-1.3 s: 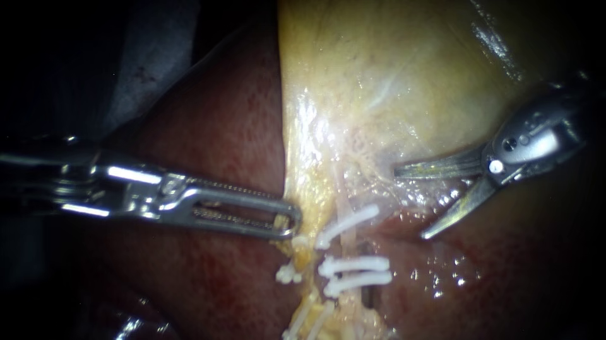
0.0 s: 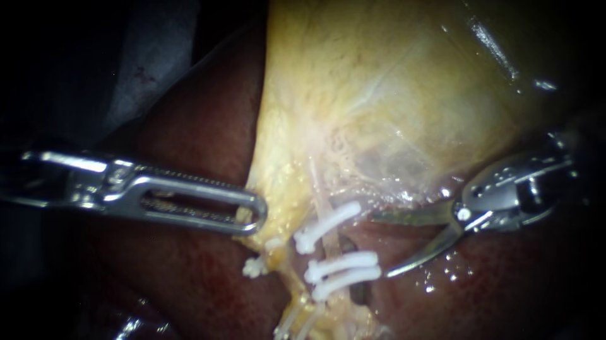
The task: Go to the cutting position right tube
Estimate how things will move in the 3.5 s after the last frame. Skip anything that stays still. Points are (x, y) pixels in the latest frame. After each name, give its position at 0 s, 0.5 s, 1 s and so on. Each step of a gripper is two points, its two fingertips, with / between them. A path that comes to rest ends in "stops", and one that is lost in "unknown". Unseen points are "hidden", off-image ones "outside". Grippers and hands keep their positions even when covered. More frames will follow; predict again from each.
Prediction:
right gripper: (372, 216)/(386, 275) (347, 230)/(361, 287) (334, 233)/(341, 288) (332, 232)/(329, 284) (329, 234)/(320, 278) (326, 237)/(310, 273) (323, 237)/(303, 268) (321, 235)/(302, 265)

